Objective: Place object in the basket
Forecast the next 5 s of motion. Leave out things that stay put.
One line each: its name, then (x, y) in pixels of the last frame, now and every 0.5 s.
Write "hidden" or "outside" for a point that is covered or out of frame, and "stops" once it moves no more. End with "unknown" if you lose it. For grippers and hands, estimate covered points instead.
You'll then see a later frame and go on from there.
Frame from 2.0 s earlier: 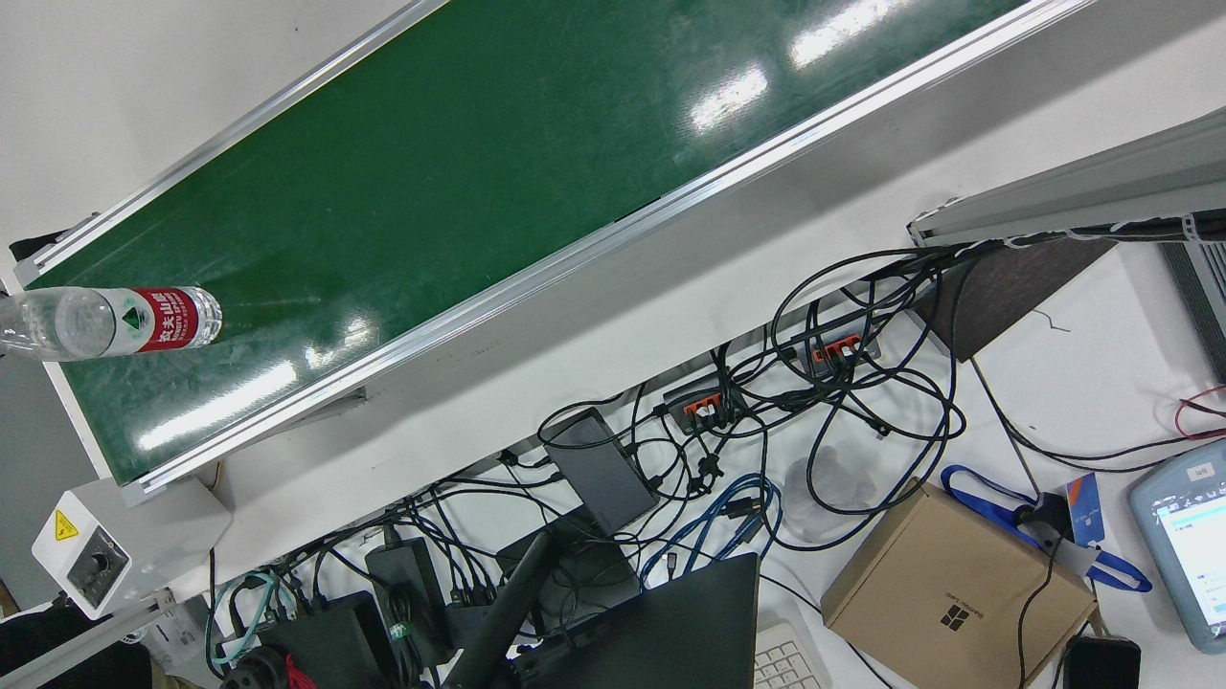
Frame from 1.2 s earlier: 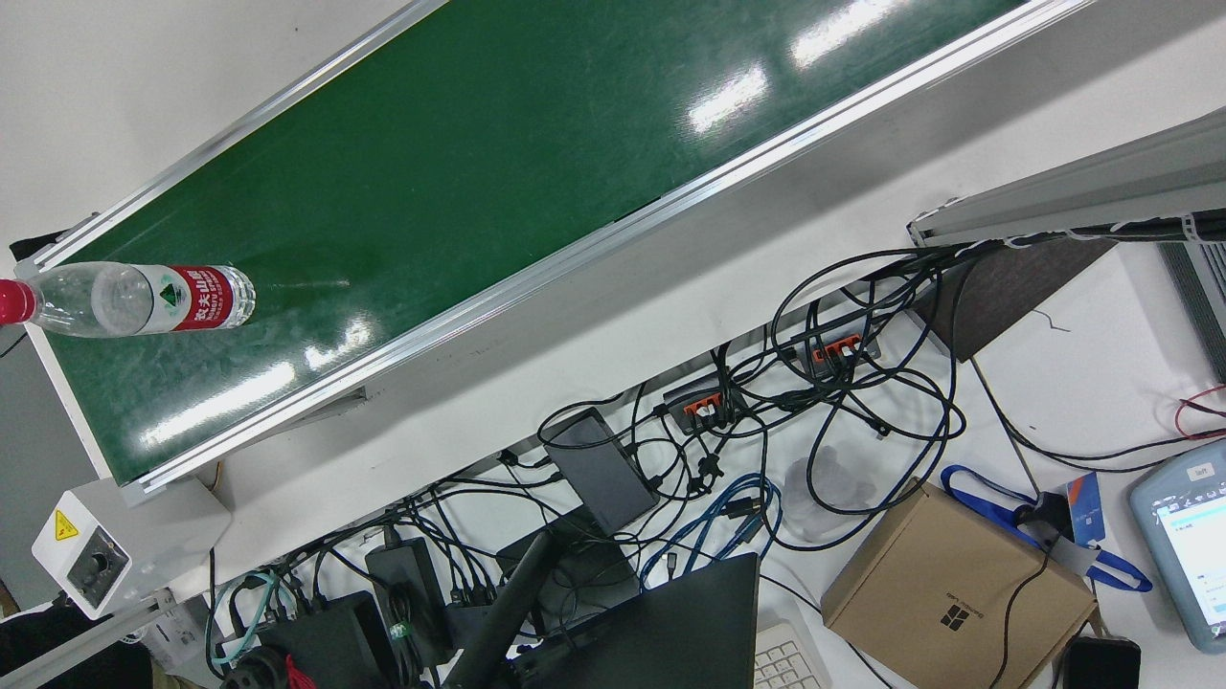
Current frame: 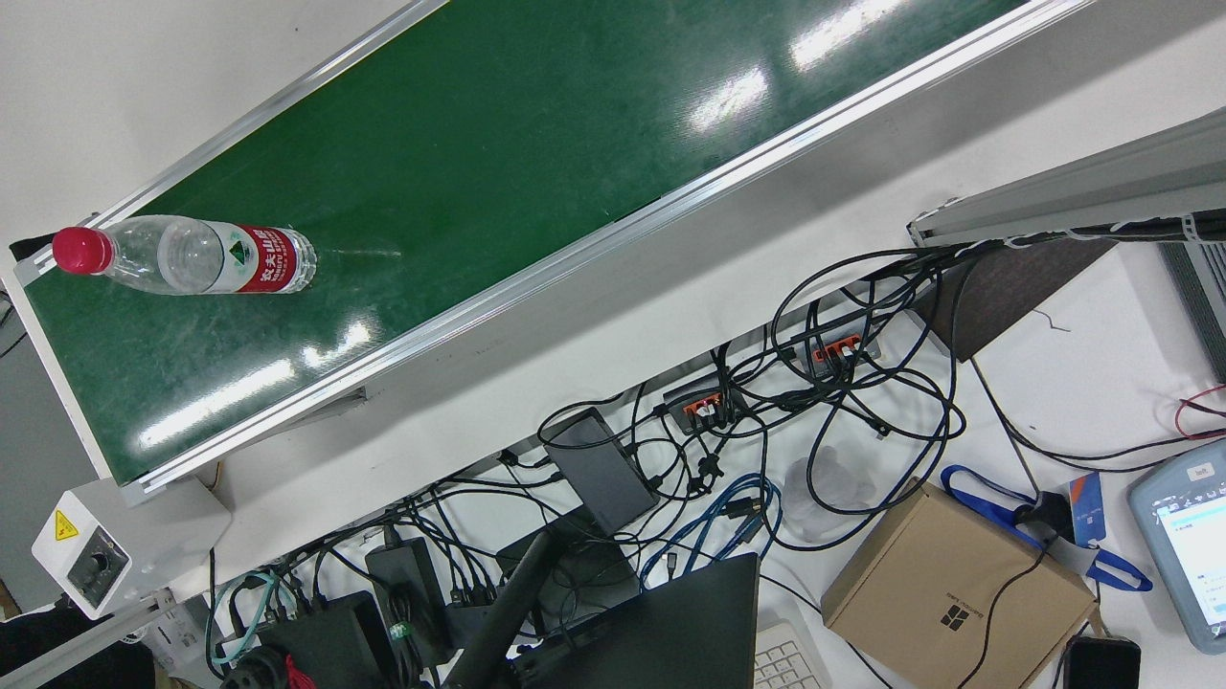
clear water bottle with red cap: (188, 256) (214, 239) (243, 221) (274, 203) (304, 184) (336, 164) (369, 142) (402, 121) (437, 99) (474, 79) (512, 58)

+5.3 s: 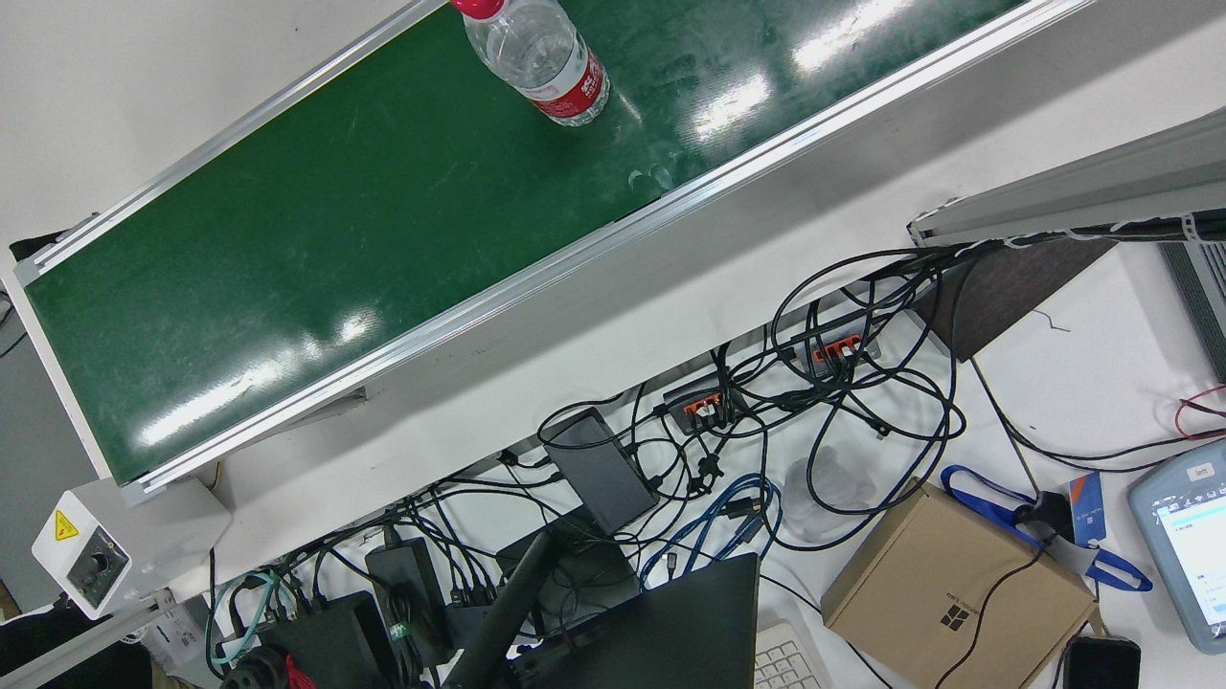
clear water bottle with red cap: (534, 46) (573, 30) (611, 13) (650, 2) (691, 2) (732, 2) hidden hidden hidden hidden hidden

